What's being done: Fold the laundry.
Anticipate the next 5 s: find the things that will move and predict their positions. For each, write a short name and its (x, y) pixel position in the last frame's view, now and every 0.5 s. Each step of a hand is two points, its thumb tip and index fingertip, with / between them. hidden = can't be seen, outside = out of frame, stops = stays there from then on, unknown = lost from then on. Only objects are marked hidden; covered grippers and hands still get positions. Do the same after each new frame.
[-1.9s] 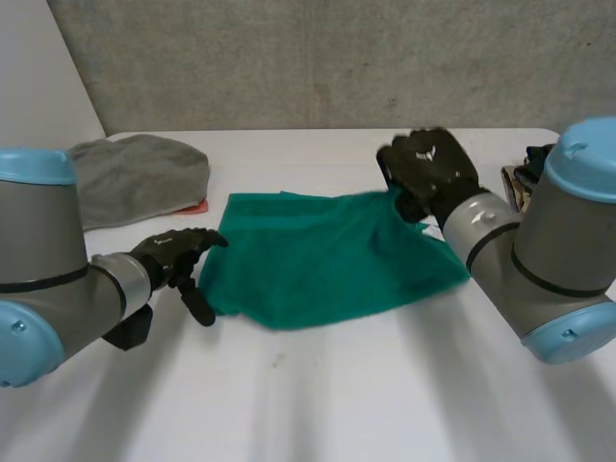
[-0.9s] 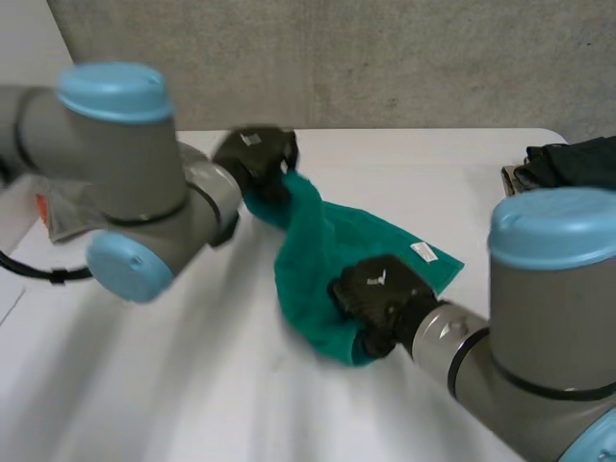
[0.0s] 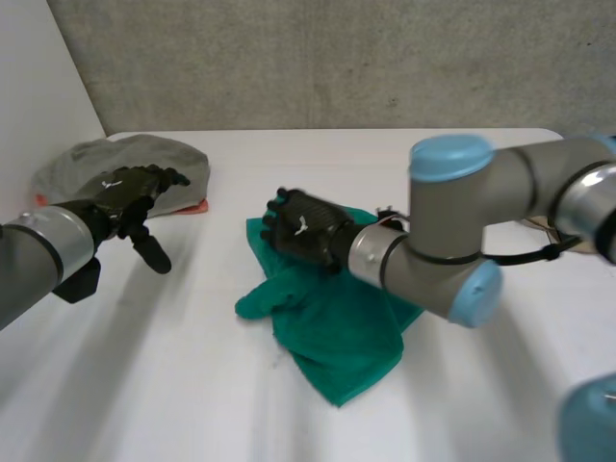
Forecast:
green towel: (335, 298) (335, 259) (349, 198) (358, 202) (343, 205) (321, 149) (327, 182) (339, 238) (352, 231) (334, 166) (308, 87)
left robot hand: (165, 268)/(188, 182) (197, 253)/(214, 173) (254, 244)/(267, 170) (241, 214)/(253, 151) (193, 137)/(198, 93) (175, 77)/(174, 47) (189, 172)/(193, 146) (196, 251)/(208, 221) (188, 233)/(201, 200) (164, 149)/(172, 117) (137, 48)/(139, 17)
right robot hand: (287, 258)/(266, 236) (314, 184)/(286, 159) (363, 95)/(327, 59) (395, 106)/(366, 71) (443, 135)/(421, 106) (459, 119)/(445, 91) (469, 196)/(442, 149) (473, 255)/(440, 210) (475, 209)/(453, 184) (512, 122)/(504, 100) (558, 25)/(563, 2)

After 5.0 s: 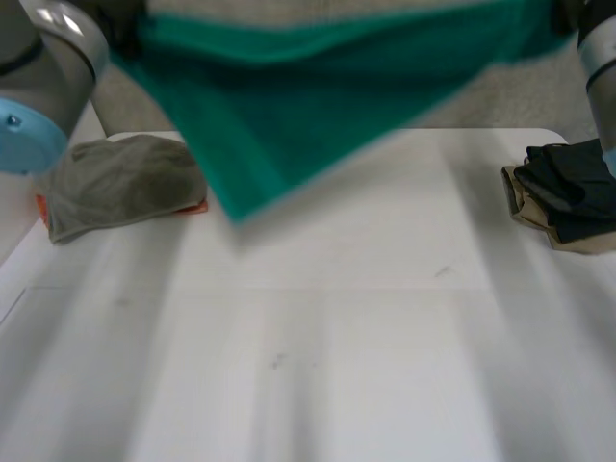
green towel: (308, 87) (332, 219) (329, 228) (320, 218) (294, 142) (301, 89) (328, 98) (334, 229) (323, 195) (307, 115) (290, 35)
left robot hand: (137, 48)/(139, 17) (182, 239)/(197, 210) (175, 261)/(194, 233) (151, 234)/(168, 205) (82, 47)/(83, 14) (114, 21)/(113, 1) (149, 99)/(149, 78) (169, 213)/(176, 194) (154, 182)/(159, 164) (135, 116)/(135, 96) (115, 50)/(111, 27)
right robot hand: (558, 25)/(563, 2) (458, 219)/(439, 191) (466, 227)/(447, 200) (490, 195)/(476, 168) (558, 42)/(556, 10) (522, 32)/(515, 4) (498, 117)/(487, 94) (469, 249)/(452, 226) (471, 216)/(456, 189) (490, 143)/(479, 115) (509, 70)/(503, 40)

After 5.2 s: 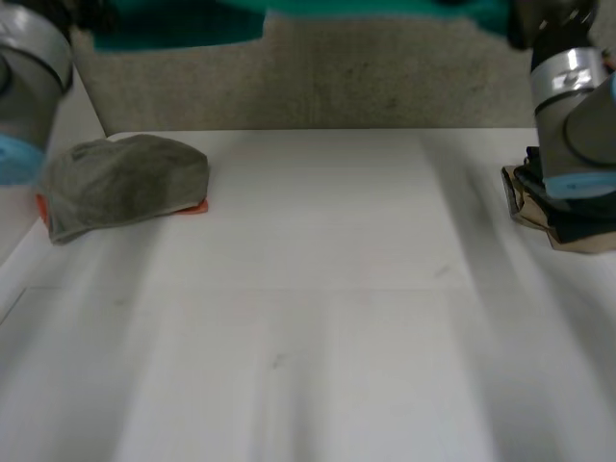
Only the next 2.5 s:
green towel: (284, 3) (313, 233) (322, 225) (319, 211) (321, 153) (332, 91)
left robot hand: (108, 23)/(102, 0) (168, 232)/(174, 215) (152, 203)/(156, 187) (131, 177)/(134, 160) (79, 88)/(81, 64) outside
right robot hand: (517, 40)/(512, 10) (469, 250)/(451, 221) (441, 277)/(409, 240) (473, 240)/(449, 211) (555, 113)/(546, 94) outside

